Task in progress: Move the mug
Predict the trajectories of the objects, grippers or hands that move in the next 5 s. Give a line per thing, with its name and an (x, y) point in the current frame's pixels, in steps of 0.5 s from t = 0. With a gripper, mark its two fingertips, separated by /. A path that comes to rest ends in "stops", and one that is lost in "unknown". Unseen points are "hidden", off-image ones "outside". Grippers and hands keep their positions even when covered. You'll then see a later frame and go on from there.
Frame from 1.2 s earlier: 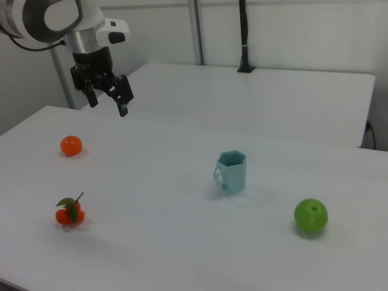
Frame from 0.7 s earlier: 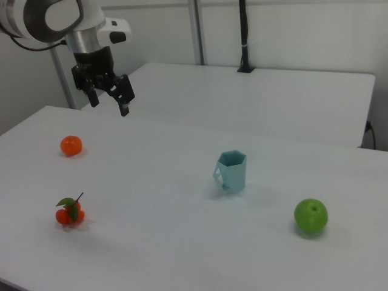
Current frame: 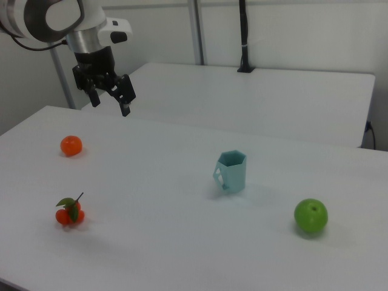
light blue hexagonal mug: (231, 172) (231, 172) (231, 172) (231, 172) (231, 172) (231, 172) (231, 172) (232, 171) (233, 168) (215, 150) (197, 132)
gripper: (128, 115)/(101, 107) (142, 116)/(118, 108) (175, 131)/(157, 122) (202, 153)/(188, 142) (218, 172)/(204, 161) (227, 184)/(214, 174) (231, 189)/(220, 181) (231, 191)/(225, 187) (231, 189)/(226, 186) (233, 180)/(228, 177) (216, 150)/(211, 147)

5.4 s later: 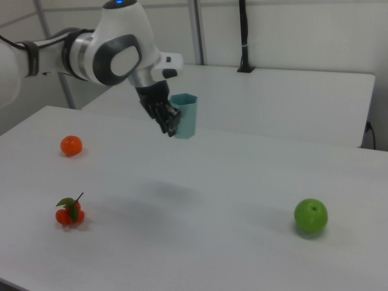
light blue hexagonal mug: (182, 116) (146, 140) (136, 165) (127, 190) (122, 205) (123, 206) stops
gripper: (176, 135)/(171, 133) (139, 158)/(133, 156) (118, 196)/(111, 193) (119, 219)/(113, 217) (121, 226)/(114, 224) (124, 227)/(117, 225) (128, 235)/(109, 229) (116, 214)/(90, 206) (103, 155)/(75, 149) (116, 123)/(90, 114) (132, 107)/(104, 101)

